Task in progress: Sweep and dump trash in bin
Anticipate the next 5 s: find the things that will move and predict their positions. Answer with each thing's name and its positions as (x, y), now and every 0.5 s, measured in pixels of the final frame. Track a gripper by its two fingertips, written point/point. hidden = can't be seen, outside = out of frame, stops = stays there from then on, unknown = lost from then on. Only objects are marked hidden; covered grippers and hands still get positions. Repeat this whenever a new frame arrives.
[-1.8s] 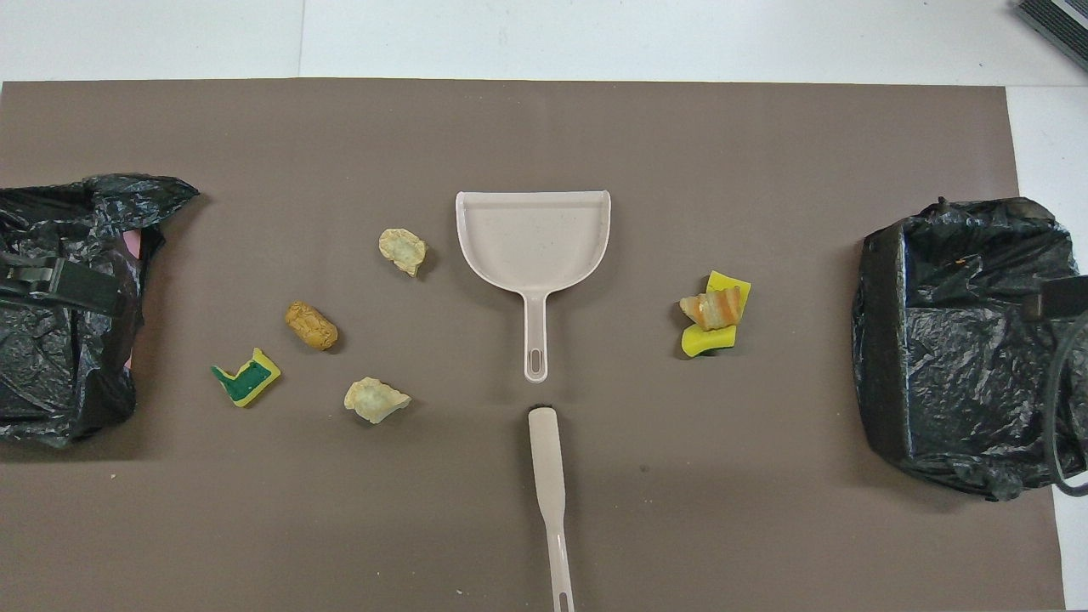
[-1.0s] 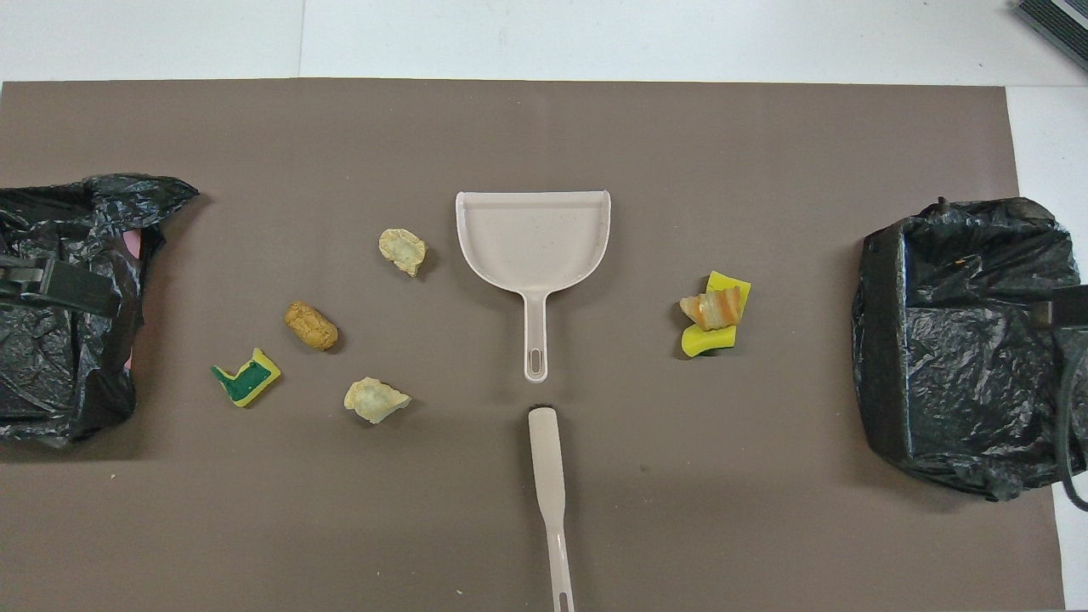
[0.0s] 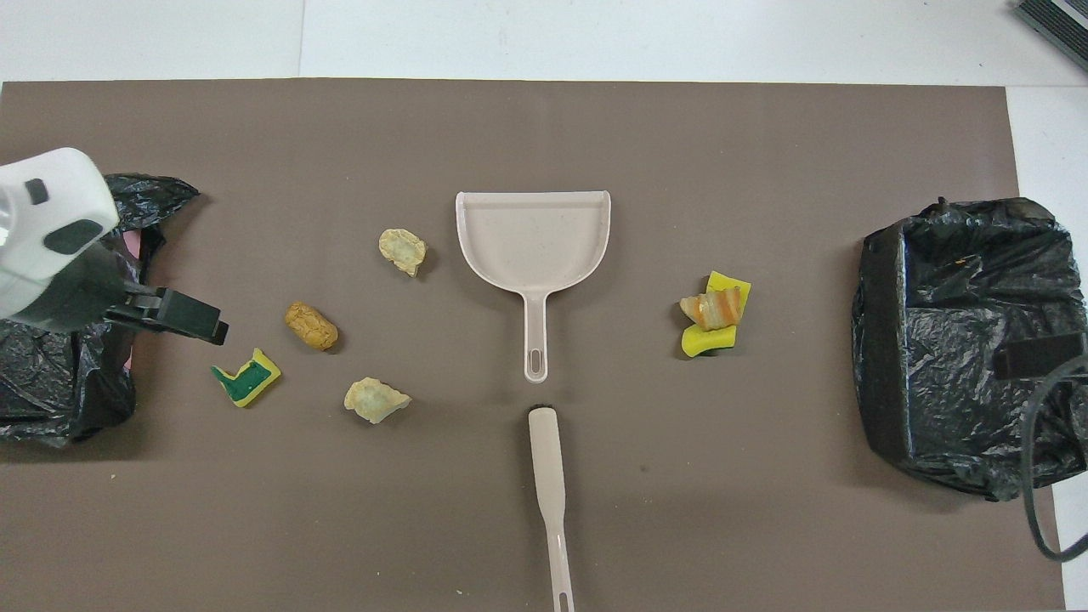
beige hand brush: (551, 507) (551, 507) (551, 507) (551, 507) (551, 507) (557, 507) (533, 498) (456, 458) (344, 417) (221, 391) (196, 416)
robot's left gripper: (217, 332)/(141, 320) (382, 396)/(312, 379) (506, 461)/(438, 446) (582, 533)/(514, 523) (593, 545)/(525, 541) (577, 551)/(544, 550) (551, 549)/(532, 548) (472, 504)/(452, 505) (359, 436)/(338, 442) (242, 428)/(220, 433) (200, 456)/(179, 461)
robot's right gripper: outside/(1004, 366) (980, 327)/(892, 328) (963, 332)/(879, 333) (961, 334)/(877, 336) (961, 334)/(877, 336) (960, 334)/(877, 337) (960, 334)/(877, 337) (918, 327)/(834, 330) (737, 292)/(661, 282) (596, 313)/(530, 303) (570, 331)/(510, 332)

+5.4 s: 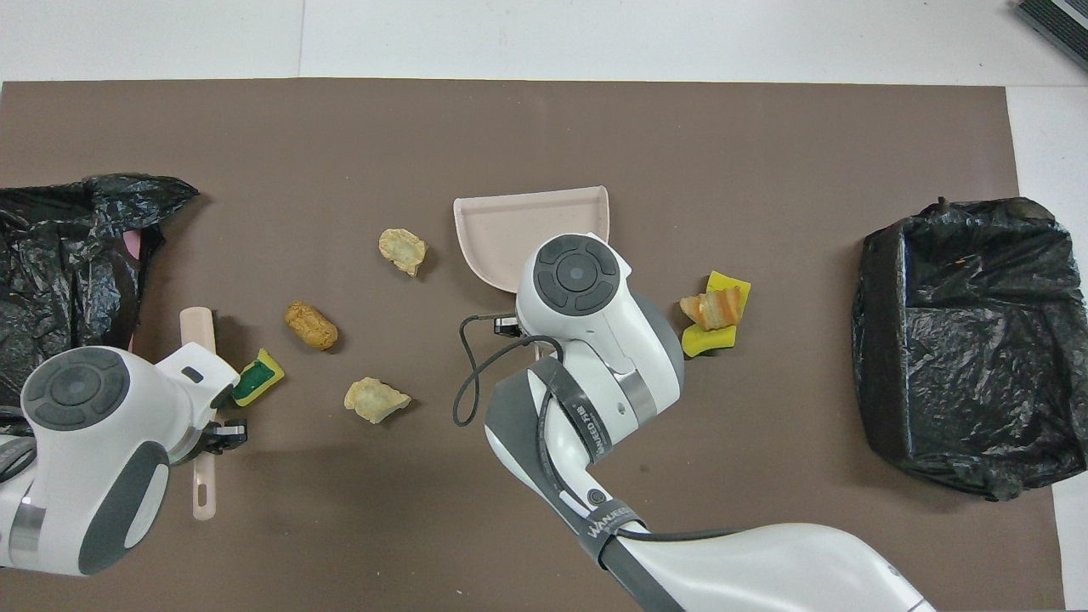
beige dustpan: (534, 262) (544, 234) (556, 300) (544, 365) (532, 382) stops
beige hand brush: (201, 411) (282, 400) (325, 401) (290, 387) (297, 391) (375, 396) (443, 402) (449, 369) (384, 299) (351, 277) (396, 327)
brown nugget: (311, 325) (328, 328) (381, 330) (384, 331) (385, 332) (414, 337) (494, 346) (551, 367) stops
green and yellow sponge scrap: (252, 377) (318, 372) (371, 374) (342, 366) (340, 369) (398, 369) (476, 376) (491, 357) (449, 318) (449, 318) (467, 357)
pale bread piece: (401, 250) (401, 250) (401, 250) (401, 250) (401, 250) (401, 250) (401, 250) (401, 250) (401, 250) (403, 253) (447, 303)
pale bread piece: (376, 400) (376, 400) (400, 410) (400, 410) (400, 410) (410, 413) (439, 428) hidden (435, 428) stops
robot's left gripper: (216, 444)/(196, 447) (293, 432)/(274, 433) (345, 433)/(327, 433) (303, 416)/(284, 418) (308, 425)/(290, 427) (389, 429)/(371, 430) (471, 447)/(453, 447) (474, 417)/(455, 417) (392, 332)/(374, 332) (342, 313)/(325, 308) (382, 356)/(367, 348)
robot's right gripper: (555, 330)/(532, 330) (599, 302)/(579, 310) (649, 336)/(642, 356) (643, 378)/(639, 399) (622, 398)/(616, 419) stops

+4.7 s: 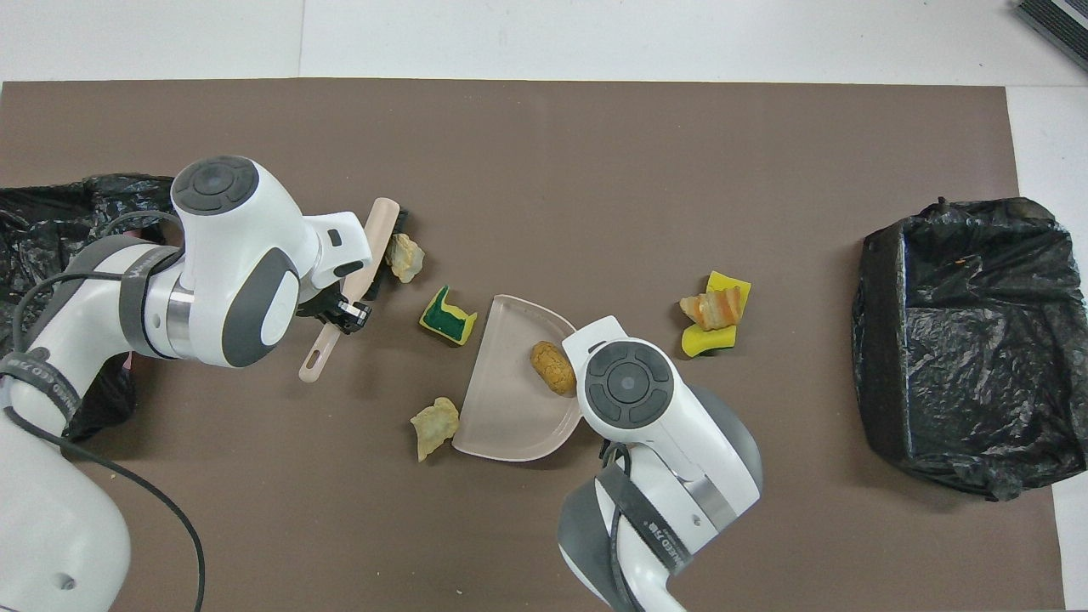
beige dustpan: (536, 382) (536, 382) (539, 384) (550, 391) (553, 397) (554, 400) (554, 400) (557, 398) (585, 380) (680, 334) (928, 303)
beige hand brush: (355, 286) (423, 355) (420, 390) (414, 440) (392, 460) (401, 471) (467, 465) (463, 443) (420, 443) (440, 483) (485, 524)
brown nugget: (552, 367) (552, 367) (554, 368) (557, 370) (557, 373) (556, 374) (556, 374) (558, 372) (587, 355) (686, 312) (937, 288)
green and yellow sponge scrap: (449, 318) (479, 382) (495, 410) (515, 438) (520, 443) (522, 445) (527, 445) (537, 444) (563, 429) (651, 388) (881, 361)
pale bread piece: (405, 257) (476, 334) (497, 361) (514, 387) (516, 393) (517, 396) (520, 395) (526, 391) (552, 372) (644, 325) (889, 293)
pale bread piece: (435, 428) (435, 428) (435, 428) (434, 431) (415, 433) (427, 431) (488, 424) (502, 422) (522, 406) (610, 357) (845, 320)
robot's left gripper: (349, 324)/(333, 318) (407, 392)/(393, 382) (417, 438)/(401, 429) (421, 475)/(401, 474) (385, 521)/(366, 522) (410, 503)/(392, 505) (498, 511)/(480, 513) (495, 469)/(477, 473) (423, 467)/(405, 473) (458, 513)/(439, 518) (502, 559)/(483, 562)
robot's right gripper: (627, 399)/(621, 420) (628, 400)/(622, 421) (628, 400)/(622, 421) (636, 388)/(635, 409) (638, 381)/(640, 402) (638, 381)/(640, 402) (638, 381)/(640, 402) (638, 381)/(640, 402) (656, 370)/(657, 391) (780, 331)/(779, 355) (1055, 340)/(1048, 366)

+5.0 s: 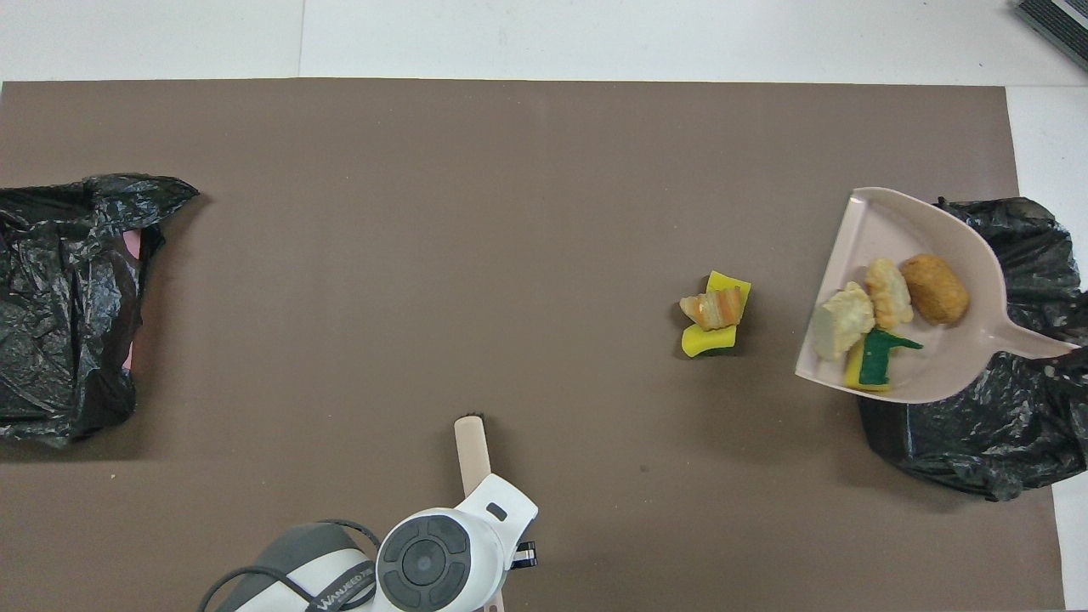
beige dustpan: (927, 303) (1050, 336) (1079, 342) (1080, 343) (1082, 340) (1085, 332) (1083, 330) (1081, 337) (1080, 332) stops
brown nugget: (935, 287) (1060, 312) (1073, 323) (993, 343) (976, 352) stops
green and yellow sponge scrap: (879, 360) (1017, 391) (1053, 395) (1053, 393) (1064, 391) (1077, 382) (1063, 398) (1019, 442) (993, 432) stops
pale bread piece: (887, 292) (1012, 327) (946, 355) (925, 360) stops
pale bread piece: (843, 320) (968, 360) (1017, 348) hidden hidden (1023, 338) stops
robot's left gripper: (502, 559)/(483, 562) (510, 559)/(479, 564) (504, 475)/(439, 496) (422, 369)/(355, 385) (278, 314)/(203, 318) (142, 313)/(50, 307) (108, 314)/(15, 304) stops
robot's right gripper: (1051, 339)/(1044, 365) outside outside outside outside outside outside outside outside stops

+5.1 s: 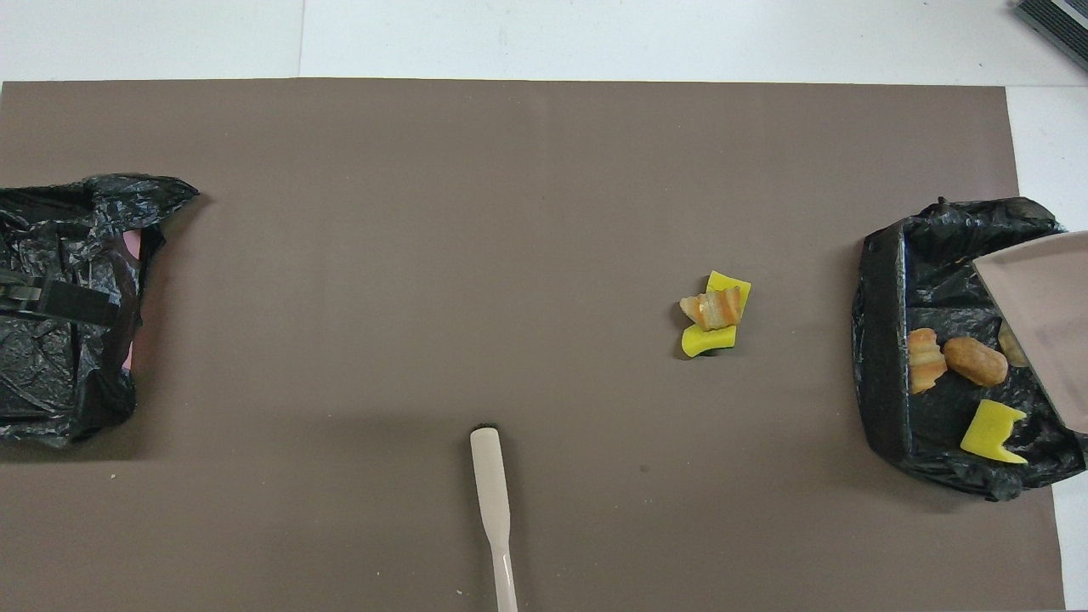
beige dustpan: (1078, 328) (1073, 330) (1065, 311) (988, 279) (822, 251) (680, 246) (575, 232) (501, 229) (486, 245) stops
robot's left gripper: (106, 314)/(13, 303) (106, 314)/(13, 303) (106, 314)/(13, 303) (106, 314)/(13, 303) (106, 314)/(13, 303) (106, 314)/(13, 303) (106, 314)/(13, 303) (100, 313)/(7, 304) (99, 313)/(7, 304) (117, 290)/(25, 285) (270, 250)/(187, 250)
robot's right gripper: outside outside outside outside (905, 339)/(882, 356) (726, 342)/(702, 349) (584, 319)/(561, 318) (504, 310)/(483, 308) (501, 318)/(450, 315) (523, 403)/(452, 406) (527, 530)/(459, 544)

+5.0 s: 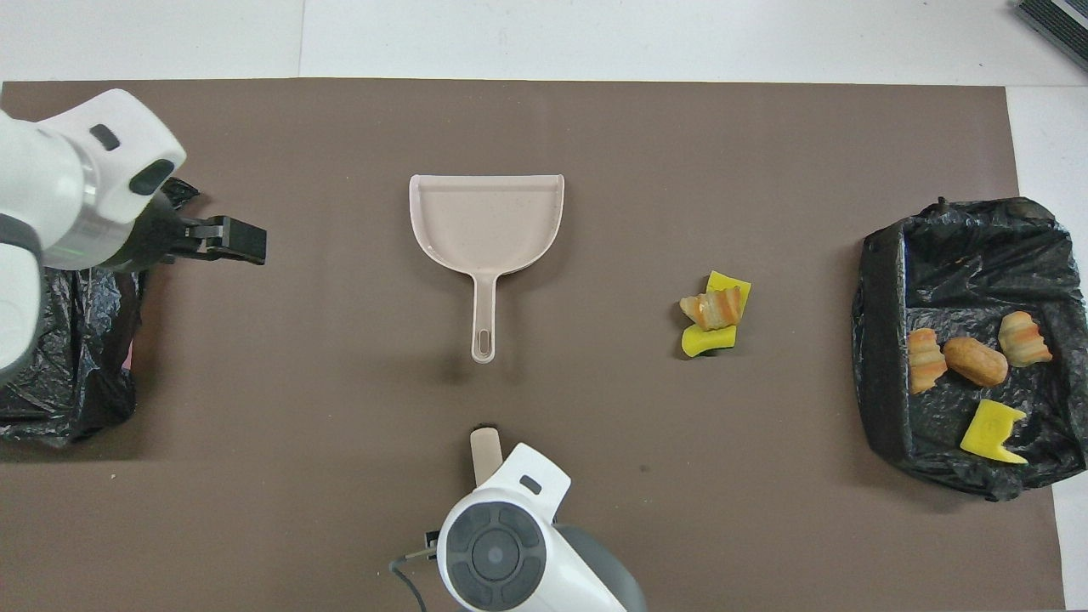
beige dustpan: (486, 245) (486, 245) (486, 245) (486, 243) (475, 219) (445, 202) (430, 215) (451, 284) (490, 341) (515, 362) (524, 372)
beige hand brush: (496, 524) (496, 524) (498, 523) (521, 513) (639, 458) (768, 391) (827, 356) (790, 369) (739, 383) (652, 408) (571, 440)
orange-striped bread piece: (712, 308) (712, 308) (712, 308) (712, 308) (712, 308) (712, 308) (712, 308) (709, 309) (678, 322) (592, 360) (517, 389)
yellow notched sponge: (716, 316) (716, 316) (716, 316) (716, 316) (716, 316) (716, 316) (716, 316) (714, 317) (687, 329) (609, 360) (530, 386)
robot's left gripper: (268, 250)/(184, 250) (446, 267)/(374, 266) (514, 298)/(450, 296) (514, 323)/(466, 321) (481, 294)/(460, 293) (425, 260)/(403, 255) (348, 285)/(332, 268) (333, 328)/(327, 307) (401, 364)/(400, 342) (424, 381)/(424, 359) (430, 385)/(430, 364)
robot's right gripper: (527, 529)/(459, 543) (542, 581)/(478, 599) (524, 582)/(498, 589) (538, 566)/(520, 571) (673, 510)/(654, 516) (852, 430)/(832, 434) (848, 401)/(829, 404) (814, 417)/(797, 420) (765, 431)/(748, 434) (662, 459)/(646, 463) (589, 500)/(572, 503)

